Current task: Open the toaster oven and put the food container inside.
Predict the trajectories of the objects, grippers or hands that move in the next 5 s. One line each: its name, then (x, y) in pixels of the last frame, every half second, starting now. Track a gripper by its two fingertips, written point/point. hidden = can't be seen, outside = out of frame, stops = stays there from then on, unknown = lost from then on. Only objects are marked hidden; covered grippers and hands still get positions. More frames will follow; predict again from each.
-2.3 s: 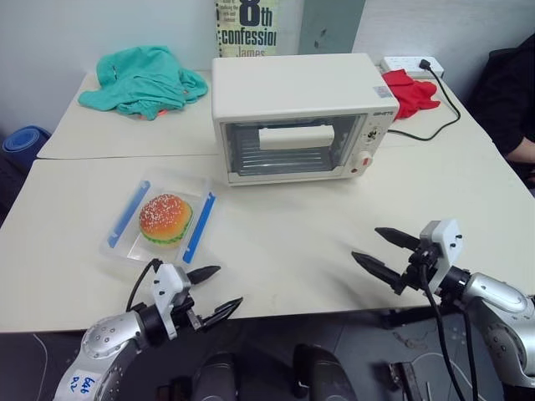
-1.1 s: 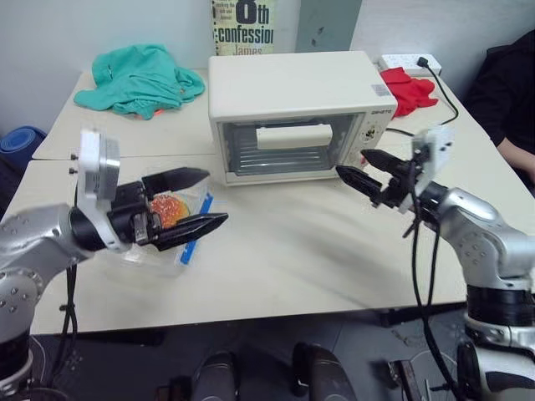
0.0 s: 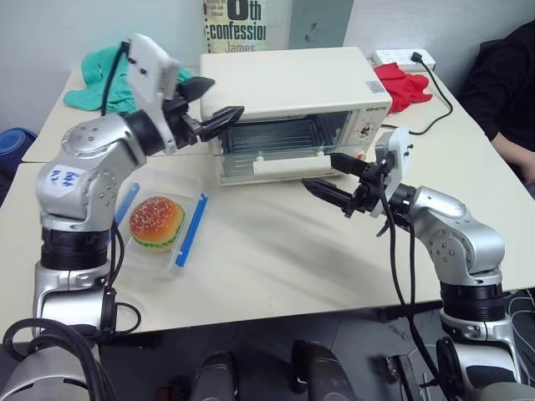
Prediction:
glass toaster oven door with white handle: (288, 163) (289, 169) (295, 178) (295, 189) (294, 200) (294, 208) (297, 208) (298, 208) stops
clear plastic food container with blue clips: (154, 224) (154, 223) (161, 220) (162, 220) (162, 220) (163, 219) (166, 218) (168, 217) (173, 218) (179, 221) (178, 226)
toy hamburger with sesame bun: (157, 223) (158, 222) (165, 219) (166, 218) (166, 218) (167, 218) (170, 217) (171, 216) (174, 217) (174, 222) (173, 226)
left gripper: (215, 81)/(244, 108) (252, 131)/(259, 138) (262, 162)/(267, 165) (255, 172)/(260, 181) (244, 177)/(249, 193) (194, 190)/(211, 213) (111, 227)/(148, 241) (108, 251)/(135, 249) (144, 240)/(150, 243) (144, 240)/(148, 240) (134, 218)/(137, 221)
right gripper: (326, 156)/(301, 180) (328, 166)/(302, 189) (337, 178)/(312, 200) (344, 182)/(325, 210) (352, 185)/(337, 219) (345, 184)/(338, 222) (320, 182)/(321, 220) (312, 190)/(313, 227) (318, 196)/(317, 234) (324, 196)/(321, 234) (340, 199)/(335, 235)

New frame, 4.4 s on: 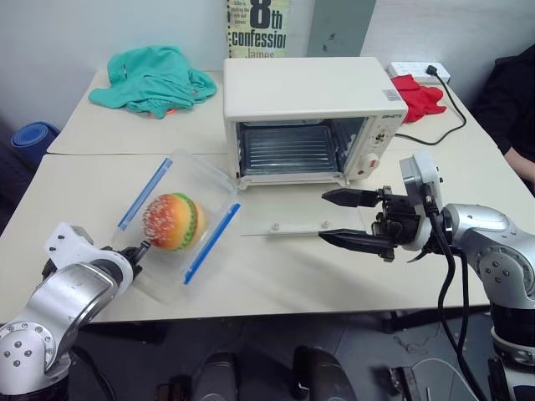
glass toaster oven door with white handle: (300, 209) (301, 209) (300, 210) (298, 211) (298, 210) (298, 209) (298, 209) (298, 209) (295, 208) (292, 208) (288, 209)
clear plastic food container with blue clips: (179, 221) (178, 225) (172, 216) (205, 204) (278, 206) (298, 194) (299, 195) (299, 195) (299, 179) (287, 143) (275, 135)
toy hamburger with sesame bun: (174, 221) (173, 225) (168, 217) (199, 206) (267, 208) (287, 196) (289, 196) (290, 195) (291, 180) (280, 138) (269, 130)
left gripper: (145, 244)/(150, 244) (136, 223)/(139, 225) (126, 198)/(129, 202) (161, 185)/(163, 188) (234, 186)/(237, 189) (254, 183)/(258, 186) (245, 209)/(248, 211) (237, 235)/(238, 236) (280, 217)/(281, 219) (283, 171)/(285, 173) (243, 165)/(246, 168)
right gripper: (321, 195)/(318, 234) (337, 198)/(332, 234) (350, 197)/(343, 232) (361, 190)/(355, 226) (377, 195)/(370, 232) (382, 207)/(373, 243) (363, 221)/(358, 240) (344, 234)/(344, 236) (323, 216)/(322, 218) (317, 170)/(316, 173) (333, 170)/(333, 172)

